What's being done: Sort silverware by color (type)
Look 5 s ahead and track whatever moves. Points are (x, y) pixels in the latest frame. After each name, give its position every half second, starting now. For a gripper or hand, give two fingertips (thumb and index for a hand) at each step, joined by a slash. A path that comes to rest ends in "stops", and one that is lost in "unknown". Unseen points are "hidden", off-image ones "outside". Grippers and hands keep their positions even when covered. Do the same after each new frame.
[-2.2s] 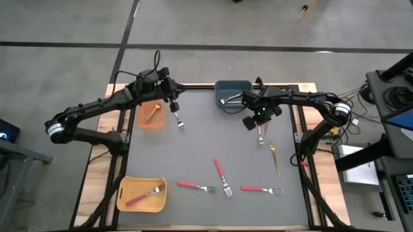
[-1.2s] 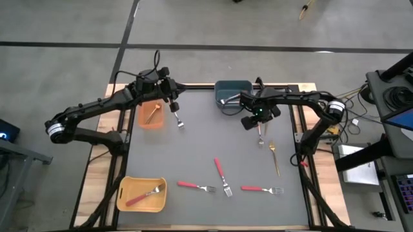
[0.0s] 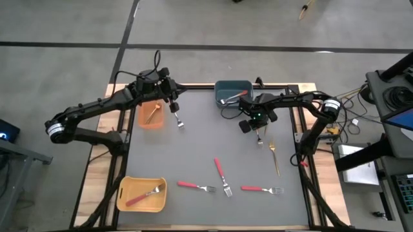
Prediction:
orange-handled fork: (257, 131) (254, 128) (229, 113) (219, 118) (210, 123) (206, 126) (204, 115) stops
robot's left gripper: (187, 87)/(187, 89) (188, 89)/(188, 91) (193, 97)/(193, 99) (192, 106)/(192, 108) (189, 117)/(188, 118) (188, 111)/(186, 116) (187, 101)/(185, 105) (198, 101)/(195, 104) (204, 99)/(200, 103) (208, 98)/(205, 100) (207, 98)/(207, 98)
robot's right gripper: (254, 128)/(256, 128) (250, 125)/(251, 125) (227, 111)/(227, 111) (210, 113)/(210, 113) (210, 125)/(210, 125) (207, 128)/(207, 128) (203, 122)/(203, 122) stops

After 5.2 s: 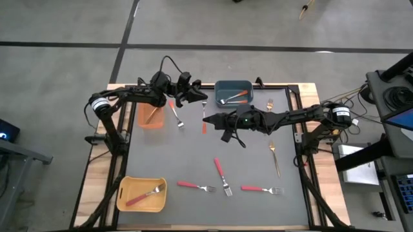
orange-handled fork: (204, 114) (204, 113) (203, 109) (198, 101) (203, 84) (206, 82) (205, 82) (208, 85) (210, 87) stops
robot's left gripper: (207, 97)/(207, 97) (207, 96)/(207, 96) (206, 93)/(206, 93) (199, 81)/(199, 81) (198, 65)/(198, 65) (200, 64)/(200, 64) (196, 62)/(196, 62) (202, 68)/(202, 68) (205, 71)/(205, 71) stops
robot's right gripper: (203, 120)/(203, 120) (204, 119)/(203, 119) (205, 116)/(204, 115) (209, 106)/(208, 105) (219, 83)/(220, 82) (207, 87)/(208, 85) (206, 85)/(207, 83) (207, 85)/(210, 81) (207, 86)/(210, 82) (208, 85)/(210, 83) (209, 84)/(210, 84)

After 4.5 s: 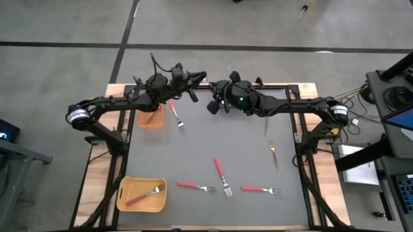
orange-handled fork: (212, 88) (213, 88) (219, 83) (225, 83) (229, 89) (233, 94) (234, 97) (234, 98) stops
human hand: outside outside outside outside outside (266, 206)/(273, 200) (265, 205)/(272, 199) (264, 204)/(271, 199) (264, 205)/(271, 200) (265, 208)/(274, 202) (270, 216)/(277, 211)
robot's left gripper: (206, 73)/(206, 73) (206, 73)/(206, 73) (198, 68)/(201, 72) (185, 69)/(188, 75) (182, 71)/(185, 77) stops
robot's right gripper: (208, 85)/(210, 83) (209, 84)/(210, 84) (215, 81)/(216, 81) (225, 74)/(225, 74) (228, 89)/(227, 88) (230, 96)/(230, 96) stops

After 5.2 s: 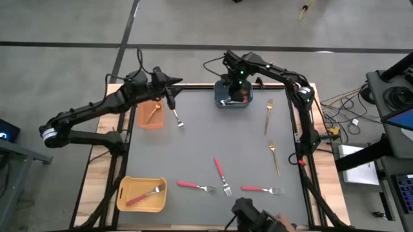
red-handled fork: (197, 187) (197, 187) (197, 187) (197, 187) (197, 187) (197, 187) (197, 187) (197, 186) (197, 186) (196, 182) (189, 173)
robot's left gripper: (183, 80)/(186, 86) (190, 103)/(191, 109) (190, 133)/(190, 139) (193, 154)/(193, 160) (189, 161)/(189, 168) (193, 173)/(192, 179) (197, 183)/(196, 190) (196, 182)/(195, 189) (196, 181)/(196, 186) (197, 179)/(197, 180) (191, 171)/(191, 173)
robot's right gripper: (229, 95)/(229, 93) (225, 103)/(225, 101) (221, 114)/(220, 112) (220, 118)/(219, 115) (219, 116)/(218, 114) (218, 127)/(218, 125) (220, 139)/(220, 137) (221, 145)/(220, 143) (221, 144)/(220, 142) (221, 144)/(220, 142) (221, 139)/(220, 136)

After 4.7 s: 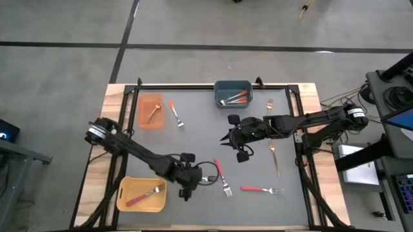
red-handled fork: (196, 179) (184, 169) (161, 169) (146, 176) (137, 189) (137, 194) (138, 196) (140, 194) (142, 193) (144, 192) (146, 192)
robot's left gripper: (196, 176)/(196, 177) (183, 166)/(183, 167) (157, 167)/(157, 168) (139, 179)/(139, 180) (136, 189)/(136, 190) (136, 195)/(137, 196) (138, 195)/(139, 197) (141, 191)/(142, 192) (139, 191)/(140, 193) (142, 189)/(142, 191) (144, 190)/(144, 191)
robot's right gripper: (221, 144)/(220, 142) (220, 138)/(220, 135) (216, 125)/(215, 123) (217, 107)/(218, 105) stops

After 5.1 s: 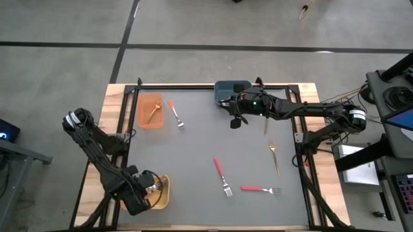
robot's left gripper: (143, 190)/(144, 191) (143, 190)/(144, 191) (144, 192)/(144, 193) (144, 192)/(145, 193) (143, 190)/(144, 193) (146, 190)/(147, 193) (159, 173)/(160, 175) (164, 159)/(164, 161) (170, 148)/(171, 150) (174, 132)/(174, 133) (177, 130)/(177, 131)
robot's right gripper: (219, 105)/(219, 102) (219, 105)/(219, 102) (219, 105)/(219, 102) (219, 105)/(219, 102) (219, 105)/(219, 102) (219, 105)/(219, 102) (219, 105)/(219, 102) (219, 105)/(219, 102) (219, 105)/(219, 102) (220, 106)/(220, 104) (224, 111)/(225, 109)

